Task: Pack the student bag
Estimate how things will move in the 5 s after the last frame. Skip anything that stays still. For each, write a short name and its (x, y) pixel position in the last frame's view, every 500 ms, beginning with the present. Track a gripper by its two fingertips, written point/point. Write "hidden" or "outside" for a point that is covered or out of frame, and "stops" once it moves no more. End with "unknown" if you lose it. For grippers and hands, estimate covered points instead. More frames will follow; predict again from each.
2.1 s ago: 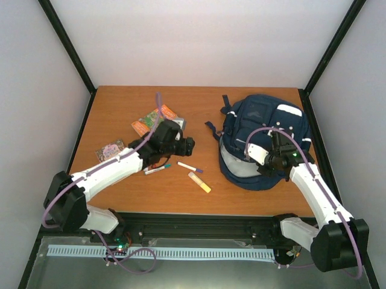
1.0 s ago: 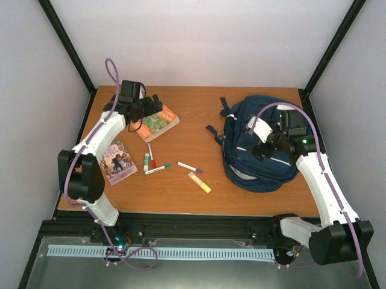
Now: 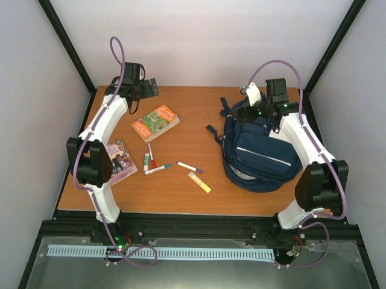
orange paperback book: (156, 123) (156, 123) (156, 123) (161, 123) (171, 124) (176, 124) (178, 123) (183, 127) (189, 137) (190, 141) (189, 142)
white marker with red cap: (151, 155) (151, 155) (152, 155) (155, 156) (161, 158) stops
robot's left gripper: (133, 92)/(154, 87) (130, 107)/(144, 101) (133, 118)/(146, 111) (143, 120)/(155, 114) (162, 130)/(175, 126) (156, 120)/(170, 116) (160, 121)/(169, 117) (169, 124)/(176, 122) (175, 134)/(181, 132) (166, 144)/(179, 139) (167, 139)/(181, 134)
robot's right gripper: (231, 114)/(247, 102) (222, 123)/(234, 113) (217, 147)/(223, 137) (219, 146)/(225, 136) (220, 144)/(227, 134) (212, 126)/(218, 122) (197, 128)/(203, 126) (193, 132)/(199, 132) (200, 143)/(203, 143) (202, 143)/(208, 143) (198, 132)/(204, 131)

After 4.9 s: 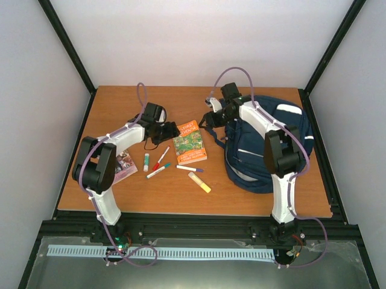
orange paperback book: (189, 142) (189, 142) (189, 142) (188, 143) (189, 143) (188, 143) (188, 142) (187, 142) (185, 138) (185, 122) (189, 115)
robot's left gripper: (167, 139)/(180, 133) (169, 143)/(183, 138) (169, 146)/(183, 141) (168, 148)/(183, 142) (173, 146)/(186, 139) (177, 145)/(186, 138) (180, 144)/(186, 137) (181, 142)/(184, 140) (179, 139)/(181, 137) (177, 123)/(180, 122) (180, 114)/(181, 115)
robot's right gripper: (199, 127)/(205, 126) (196, 142)/(202, 141) (197, 144)/(201, 144) (198, 145)/(200, 145) (198, 146)/(200, 146) (198, 146)/(199, 147) (198, 146)/(199, 147) (198, 146)/(199, 147) (199, 146)/(204, 146) (213, 120)/(226, 113) (218, 126)/(224, 118)

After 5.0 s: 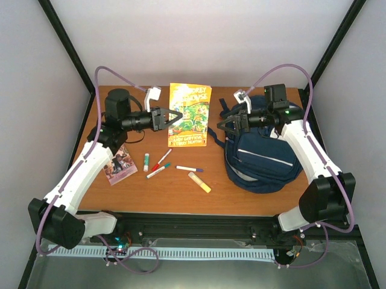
orange paperback book: (189, 115) (193, 117) (194, 117) (194, 117) (202, 105) (206, 101) (207, 101) (206, 103) (202, 111) (199, 135) (199, 138)
robot's left gripper: (180, 115)/(182, 116) (185, 116)/(186, 117) (185, 117)/(186, 118) (183, 112)/(188, 116) (178, 121)/(186, 122) (191, 121)/(196, 121) (195, 120)/(197, 119) (194, 119)/(195, 119) (190, 125)/(191, 125) (185, 148)/(188, 147) (187, 150)/(189, 150)
robot's right gripper: (218, 126)/(223, 118) (210, 126)/(211, 116) (206, 122)/(206, 116) (206, 117)/(206, 116) (215, 104)/(215, 103) (217, 102)/(218, 102) (217, 105)/(218, 105) (217, 105)/(218, 105) (236, 122)/(242, 118) (254, 166)/(260, 158) (261, 179)/(266, 171)

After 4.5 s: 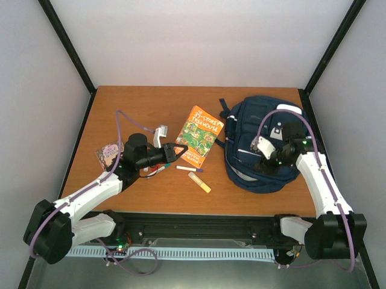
orange paperback book: (199, 137) (199, 138) (200, 140) (200, 142) (214, 152) (227, 160) (239, 151) (250, 143) (255, 140) stops
navy blue backpack: (268, 144) (268, 144) (268, 143) (267, 143) (264, 140) (261, 137) stops
robot's left gripper: (185, 148)/(188, 148) (187, 150)/(189, 150) (187, 151)/(189, 151) (187, 153)/(189, 152) (191, 157)/(193, 157) (213, 167)/(215, 166) (228, 154)/(230, 153) (239, 148)/(241, 146) (246, 141)/(248, 139) (249, 141)/(251, 138) (244, 148)/(250, 140)
robot's right gripper: (255, 168)/(260, 160) (261, 179)/(266, 171) (260, 184)/(265, 175) (264, 168)/(264, 167) (267, 128)/(268, 128) (266, 121)/(267, 120) (265, 121)/(265, 120) (264, 120)/(264, 120) (263, 120)/(264, 120) (263, 121)/(263, 120) (262, 124)/(263, 123)

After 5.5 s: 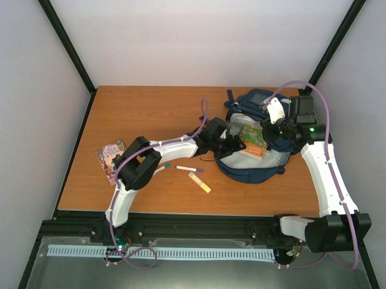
orange paperback book: (254, 141) (252, 141) (252, 142) (253, 138) (253, 133) (251, 133) (250, 132) (251, 128) (250, 129) (250, 129) hidden
robot's left gripper: (232, 154)/(246, 148) (237, 159)/(240, 159) (243, 161)/(243, 161) (249, 154)/(249, 154) (252, 147)/(252, 147) (241, 151)/(241, 151) (236, 143)/(236, 143) (239, 137)/(239, 137) (236, 135)/(236, 135) (219, 147)/(220, 147) (196, 164)/(197, 164)
robot's right gripper: (262, 123)/(262, 123) (261, 122)/(262, 122) (259, 124)/(260, 124) (258, 126)/(258, 125) (257, 126)/(258, 125) (257, 126)/(257, 126) (256, 126)/(257, 126) (257, 126)/(257, 126) (257, 127)/(258, 126) (257, 129)/(257, 129) (251, 156)/(252, 156)

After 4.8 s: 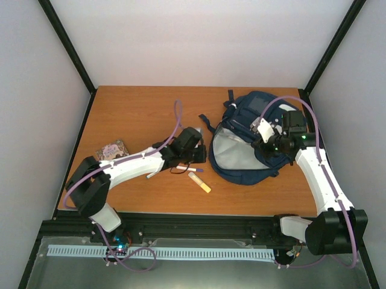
pink paperback book: (116, 162) (116, 162) (116, 162) (116, 162) (116, 162) (117, 161) (122, 156) (137, 145) (151, 141) (166, 142) (175, 143)
navy blue backpack: (256, 138) (263, 143) stops
white marker with red cap: hidden hidden (162, 160) (162, 160) (162, 160) (162, 160) (162, 160) (162, 160) (166, 162) (168, 166) (169, 166)
green and white glue stick: hidden hidden (146, 162) (146, 162) (146, 162) (146, 162) (147, 162) (152, 162) (157, 163) stops
robot's left gripper: (205, 154)/(205, 154) (194, 166)/(195, 166) (180, 164)/(186, 164) (139, 156)/(160, 150) (107, 167)/(124, 153) (99, 168)/(115, 154) (107, 162)/(121, 149) (121, 145)/(135, 135) (139, 139)/(153, 131) (154, 138)/(169, 130) (161, 143)/(177, 136)
robot's right gripper: (253, 144)/(253, 144) (257, 174)/(257, 173) (253, 166)/(260, 149) (227, 131)/(239, 115) (206, 145)/(216, 130) (204, 149)/(213, 134) (204, 149)/(213, 135) (203, 151)/(212, 138) (201, 152)/(210, 140) (198, 139)/(209, 128) (196, 137)/(201, 135)

